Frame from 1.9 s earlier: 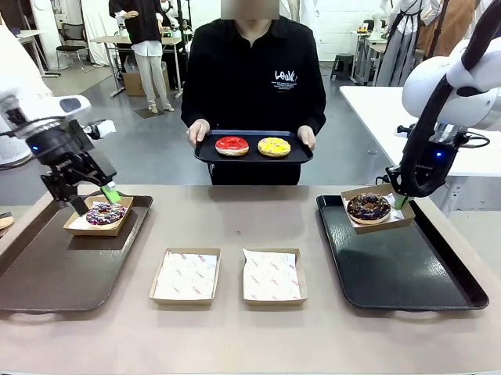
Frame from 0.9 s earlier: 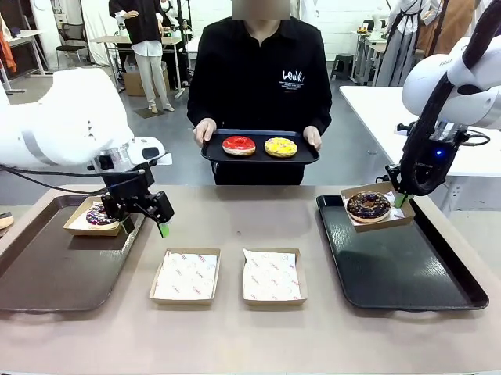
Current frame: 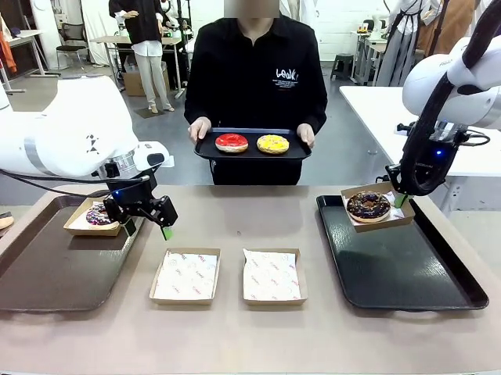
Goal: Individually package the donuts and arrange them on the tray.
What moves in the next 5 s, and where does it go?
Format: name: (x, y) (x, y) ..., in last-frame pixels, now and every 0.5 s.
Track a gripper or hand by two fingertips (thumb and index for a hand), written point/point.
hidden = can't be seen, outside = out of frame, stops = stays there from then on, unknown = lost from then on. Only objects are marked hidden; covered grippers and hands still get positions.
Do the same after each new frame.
robot's left gripper: (168, 238)/(134, 234) (169, 237)/(135, 233) (177, 245)/(139, 242) (177, 245)/(139, 243) (176, 246)/(138, 244) (177, 253)/(139, 252) (179, 263)/(141, 262) (179, 266)/(140, 266) (167, 276)/(155, 276) (167, 277)/(158, 277) (163, 277)/(162, 277)
robot's right gripper: (400, 205)/(399, 205) (401, 206)/(400, 206) (406, 203)/(405, 203) (402, 210)/(402, 210) (399, 213)/(398, 213) (396, 212)/(396, 212) (396, 212)/(396, 212) (396, 212)/(395, 212) (408, 211)/(385, 208) (410, 211)/(383, 207) (413, 210)/(381, 206)

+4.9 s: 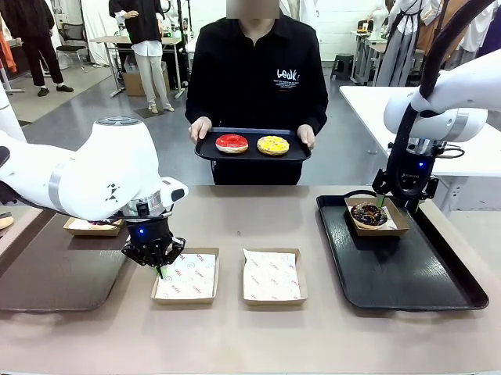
red donut: (232, 144) (231, 142) (230, 141) (230, 137) (230, 131) (231, 125) (218, 151) (205, 176) (202, 181) stops
paper-lined cardboard box: (186, 275) (191, 246) (195, 218) (198, 197) (199, 188) (200, 180) stops
yellow sprinkled donut: (272, 145) (272, 144) (271, 143) (271, 142) (271, 143) (272, 144) (275, 144) (279, 144) (274, 145) (264, 146) (262, 146)
small black serving tray: (253, 145) (252, 144) (251, 142) (251, 142) (251, 142) (251, 143) (255, 143) (258, 144) (254, 145) (244, 145) (242, 146)
hand on the left: (201, 138)/(195, 144) (201, 133)/(193, 142) (202, 127)/(190, 140) (205, 125)/(198, 137) (213, 126)/(222, 134) (222, 127)/(245, 130) (225, 146)/(232, 153) (228, 165)/(219, 177) (196, 137)/(188, 144) (190, 138)/(184, 144) (188, 139)/(182, 147)
hand on the right: (305, 142)/(311, 148) (305, 142)/(310, 147) (304, 141)/(310, 146) (304, 141)/(309, 146) (304, 141)/(310, 147) (304, 141)/(310, 147) (306, 141)/(312, 147) (309, 141)/(315, 146) (305, 143)/(311, 148) (295, 144)/(302, 149) (294, 144)/(300, 148)
robot's left gripper: (163, 277)/(162, 277) (166, 268)/(166, 268) (169, 218)/(168, 218) (178, 186)/(177, 186) (181, 178)/(180, 178) stops
robot's right gripper: (413, 210)/(381, 206) (411, 208)/(380, 199) (470, 193)/(447, 167) outside outside stops

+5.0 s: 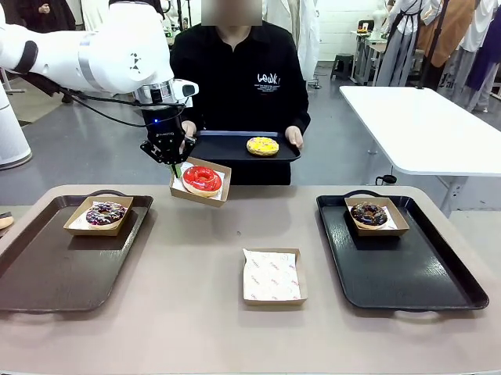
red donut: (202, 181) (168, 174) (111, 182) (76, 203) (62, 215) (62, 217) (62, 219) (42, 233) (23, 248) stops
paper-lined cardboard box: (200, 182) (161, 173) (101, 181) (65, 201) (51, 213) (50, 215) (49, 216) (31, 230) (12, 245) stops
yellow sprinkled donut: (262, 146) (268, 143) stops
hand on the left: (188, 139)/(182, 147) (193, 136)/(187, 143) (198, 136)/(192, 142) stops
hand on the right: (294, 144)/(300, 148) (299, 140)/(305, 146) stops
robot's left gripper: (178, 176)/(177, 176) (145, 167)/(145, 167) (70, 174)/(70, 174) (37, 195)/(37, 195) (26, 210)/(25, 210) (27, 210)/(26, 210) (26, 210)/(25, 210) outside outside stops
robot's right gripper: outside (493, 205)/(490, 173) (425, 189)/(402, 164) (387, 207)/(359, 188) (386, 209)/(358, 189) (386, 208)/(358, 189) (380, 211)/(349, 192) (346, 230)/(304, 220) (332, 252)/(290, 245) (317, 266)/(277, 261) (321, 268)/(281, 263)

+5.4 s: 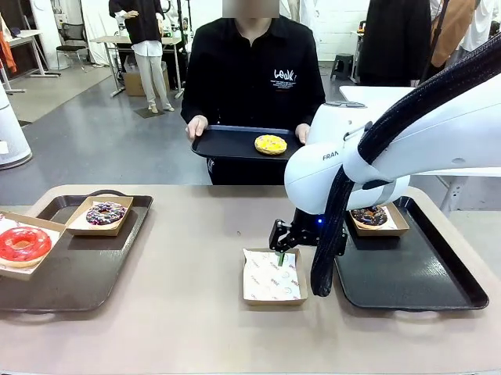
red donut: (23, 247) (37, 253) (49, 261) (49, 263) (58, 266) (67, 261) (65, 266) stops
paper-lined cardboard box: (12, 244) (25, 252) (36, 260) (38, 262) (47, 266) (56, 261) (56, 267) stops
paper-lined cardboard box: (274, 276) (274, 276) (274, 276) (274, 276) (274, 276) (274, 276) (274, 276) (270, 275) (271, 272) (271, 256) (267, 223)
robot's left gripper: outside outside (4, 258)/(3, 258) (7, 261)/(6, 261) (17, 263)/(17, 263) (29, 259)/(28, 259) (42, 253)/(13, 256) (44, 251)/(5, 255) (42, 250)/(0, 255) (25, 230)/outside outside
robot's right gripper: (321, 268)/(282, 263) (327, 276)/(287, 271) (322, 287)/(283, 281) (318, 283)/(279, 278) (317, 281)/(277, 275) (317, 281)/(277, 276) (310, 282)/(283, 279) (300, 282)/(294, 281) (300, 278)/(300, 278) (302, 269)/(301, 269) (296, 206)/(295, 206)

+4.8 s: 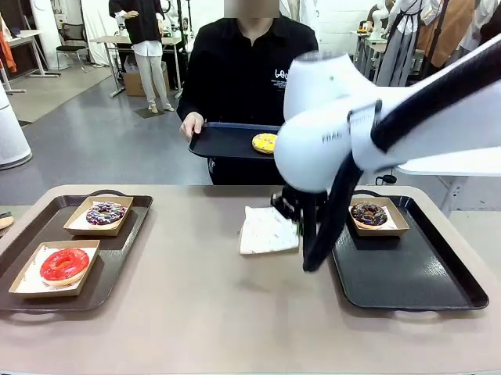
yellow sprinkled donut: (268, 143) (265, 142) (262, 142) (258, 139) (248, 133) (249, 159) (250, 175) (250, 177) (293, 187) (334, 201) (362, 228)
paper-lined cardboard box: (269, 231) (263, 211) (258, 192) (253, 176) (251, 176) (252, 176) (252, 177) (252, 177) (298, 187) (341, 201) (369, 226)
small black serving tray: (247, 141) (246, 142) (244, 143) (243, 143) (245, 143) (246, 143) (246, 145) (243, 147) (237, 148) (234, 148) (245, 142)
hand on the left: (197, 133)/(189, 141) (221, 135)/(214, 144) (245, 137)/(239, 148) (264, 136)/(258, 147) (261, 128)/(257, 137) (261, 148)/(260, 164) (253, 144)/(249, 160) (180, 139)/(179, 157) (180, 141)/(176, 153) (181, 142)/(175, 148) (190, 138)/(184, 145)
hand on the right: (301, 139)/(306, 145) (301, 139)/(306, 144) (301, 139)/(306, 143) (301, 138)/(305, 143) (301, 137)/(305, 143) (301, 137)/(305, 142) (301, 138)/(305, 143) (300, 141)/(305, 146) (292, 143)/(298, 148) (286, 144)/(293, 148) (293, 134)/(300, 140)
robot's right gripper: (301, 231)/(300, 231) (282, 185)/(282, 185) (275, 176)/(275, 176) (280, 175)/(280, 175) (279, 175)/(278, 175) (279, 175)/(279, 175) (279, 175)/(279, 175) (279, 175)/(279, 175) (300, 170)/(300, 170) (377, 201)/(376, 201) (401, 224)/(400, 224)

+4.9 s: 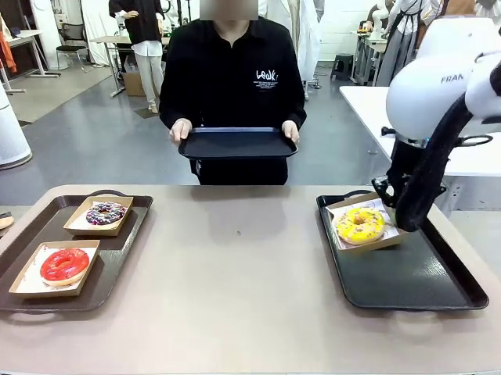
yellow sprinkled donut: (360, 225) (369, 242) (369, 243) (370, 244) (373, 252) (376, 261) (378, 266) stops
paper-lined cardboard box: (367, 223) (377, 240) (377, 240) (377, 241) (380, 249) (382, 257) (384, 263) (384, 265) stops
small black serving tray: (238, 143) (273, 138) (320, 126) (346, 120) (367, 120) (389, 120) (404, 122) (411, 129) (418, 136) stops
hand on the left: (183, 138)/(177, 145) (219, 139)/(214, 148) (278, 129)/(276, 137) (319, 123)/(317, 131) (355, 123)/(356, 132) (390, 123)/(396, 134) (415, 127)/(423, 138) (422, 136)/(430, 147) (429, 145)/(438, 156) (432, 148)/(441, 160) (434, 150)/(443, 160)
hand on the right: (288, 137)/(295, 143) (315, 124)/(320, 129) (348, 105)/(345, 114) (359, 101)/(356, 108) (368, 102)/(365, 108) (377, 103)/(373, 108) (385, 106)/(381, 111) (391, 112)/(387, 117) (397, 118)/(394, 123) stops
robot's right gripper: (398, 221)/(397, 221) (403, 237)/(402, 237) (402, 237)/(402, 237) (404, 238)/(403, 238) (414, 252)/(414, 252) (412, 259)/(412, 259) (418, 262)/(405, 261) (429, 254)/(397, 252) (436, 250)/(395, 249) (434, 250)/(395, 249) (436, 205)/(415, 185)

